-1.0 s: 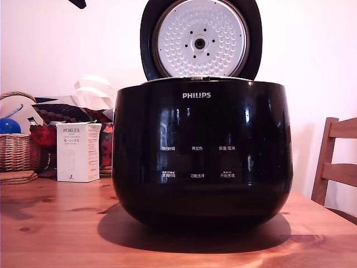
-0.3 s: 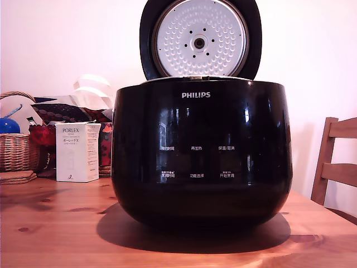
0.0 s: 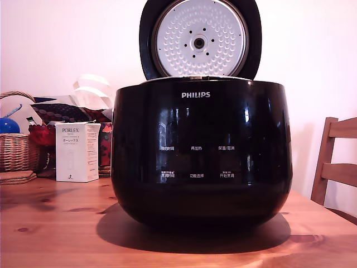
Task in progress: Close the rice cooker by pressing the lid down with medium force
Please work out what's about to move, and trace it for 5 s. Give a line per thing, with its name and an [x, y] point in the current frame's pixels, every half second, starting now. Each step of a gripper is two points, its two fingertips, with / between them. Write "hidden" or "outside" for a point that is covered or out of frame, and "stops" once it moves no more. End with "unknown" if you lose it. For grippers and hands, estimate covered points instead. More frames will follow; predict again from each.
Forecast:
black rice cooker lid: [200, 35] [200, 35] [200, 35] [200, 34] [200, 33] [200, 34] [200, 36] [200, 39] [201, 40] [202, 59] [202, 62]
black robot gripper: outside outside outside outside outside outside [189, 29]/[194, 27] [191, 32]/[196, 30] [191, 32]/[197, 30] [198, 50]/[204, 48] [185, 51]/[190, 49]

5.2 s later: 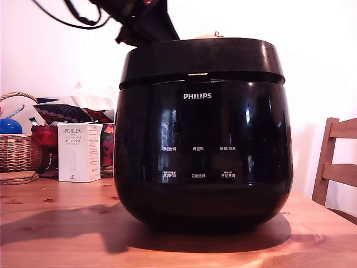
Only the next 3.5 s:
black robot gripper: [180, 51]/[185, 49] [163, 53]/[167, 50] [156, 54]/[161, 51] [171, 50]/[175, 48] [174, 51]/[178, 49] [172, 52]/[177, 49] [163, 53]/[168, 50] [157, 54]/[163, 50]

